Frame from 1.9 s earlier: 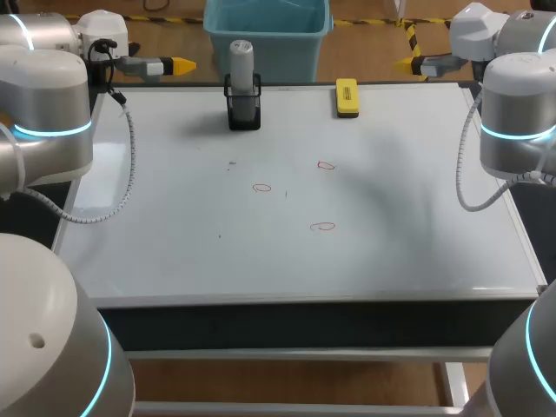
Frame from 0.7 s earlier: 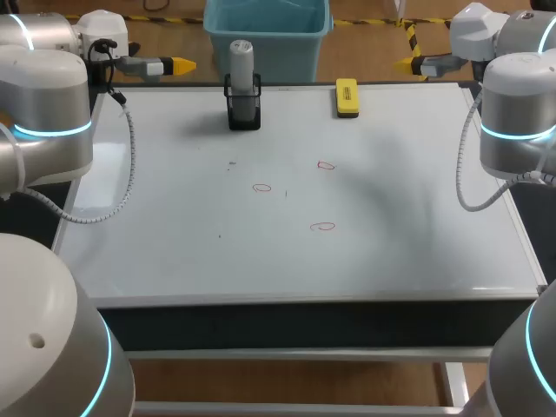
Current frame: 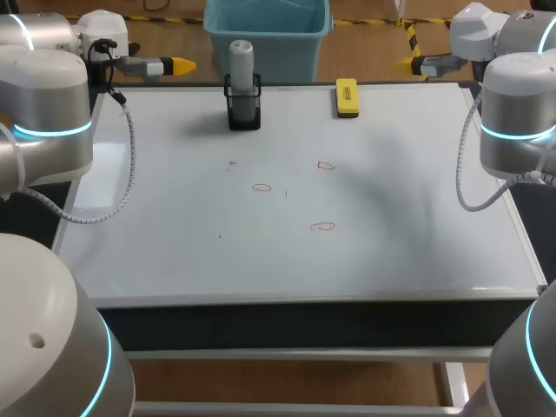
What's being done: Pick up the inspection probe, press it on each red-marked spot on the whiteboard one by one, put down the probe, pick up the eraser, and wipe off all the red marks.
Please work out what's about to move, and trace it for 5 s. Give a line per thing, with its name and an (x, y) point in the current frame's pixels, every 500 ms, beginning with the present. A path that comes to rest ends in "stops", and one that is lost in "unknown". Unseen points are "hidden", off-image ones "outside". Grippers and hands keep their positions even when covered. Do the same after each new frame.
robot's left gripper: (163, 54) (163, 54) (163, 54) (188, 55) (211, 60) (234, 62) (250, 66) (253, 65) (258, 64) (258, 63) (255, 57)

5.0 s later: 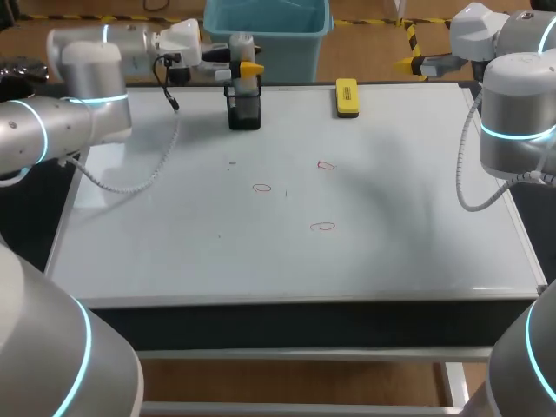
gray cylindrical inspection probe: (244, 75) (241, 55) (225, 38) (192, 40) (160, 64) (143, 89) (140, 94) stops
robot's left gripper: (255, 57) (254, 40) (238, 15) (204, 17) (171, 44) (154, 68) (150, 74) stops
robot's right gripper: (421, 46) (421, 46) (421, 46) (421, 46) (421, 46) (421, 46) (421, 46) (421, 44) (410, 41) (380, 50) (356, 69)

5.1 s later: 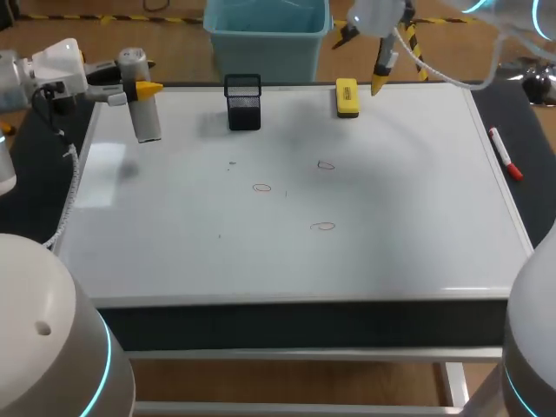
yellow whiteboard eraser: (347, 98) (347, 98) (347, 98) (347, 98) (347, 98) (347, 98) (347, 98) (348, 98) (349, 98) (361, 97) (386, 93)
robot's right gripper: (354, 71) (346, 70) (344, 69) (340, 75) (342, 83) (348, 97) (348, 97) (346, 97) (351, 99) (360, 97) (388, 93)

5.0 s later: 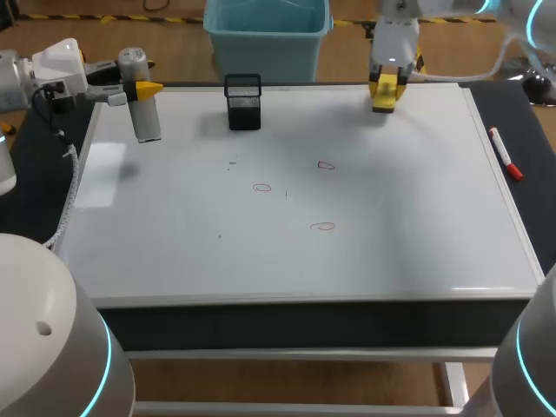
gray cylindrical inspection probe: (140, 96) (140, 96) (140, 96) (140, 96) (143, 96) (157, 99) (199, 111) (236, 125) (247, 133) (253, 140) (259, 146)
yellow whiteboard eraser: (386, 93) (413, 96) (434, 116) (437, 121) (440, 125) stops
robot's left gripper: (150, 73) (150, 73) (150, 73) (150, 73) (150, 73) (160, 76) (209, 90) (248, 108) (267, 121) (270, 129) (273, 131)
robot's right gripper: (388, 93) (415, 97) (436, 117) (442, 122) stops

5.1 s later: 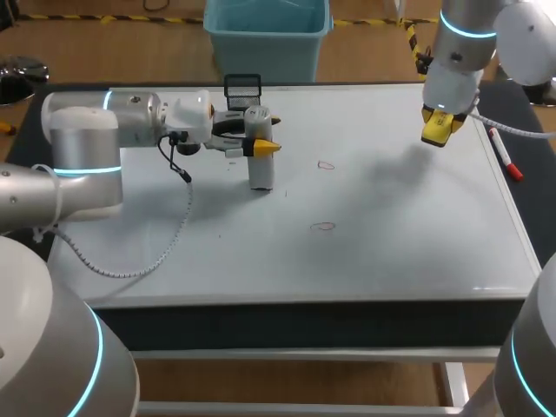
gray cylindrical inspection probe: (260, 148) (260, 148) (255, 143) (241, 130) (218, 114) (169, 98) (139, 94) (133, 95) stops
yellow whiteboard eraser: (440, 125) (440, 125) (440, 125) (440, 125) (440, 125) (440, 125) (440, 125) (422, 130) (379, 141) (336, 153) (300, 164)
robot's left gripper: (273, 131) (274, 132) (274, 132) (271, 124) (229, 94) (176, 74) (146, 73) stops
robot's right gripper: (442, 124) (442, 124) (442, 124) (442, 123) (442, 123) (442, 124) (442, 124) (442, 124) (404, 130) (343, 152) (290, 165)

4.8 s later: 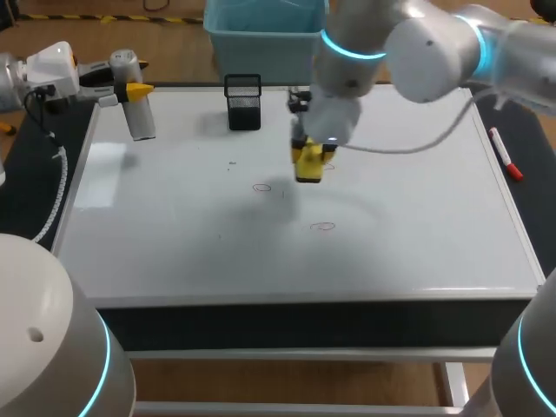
yellow whiteboard eraser: (310, 160) (285, 169) (259, 179) (256, 182) (267, 181) (278, 181) (309, 166) (352, 143) (403, 125) (441, 123) (463, 122)
robot's right gripper: (309, 159) (268, 174) (250, 180) (252, 186) (260, 187) (279, 182) (286, 169) (336, 137) (404, 125) (458, 124) (464, 124)

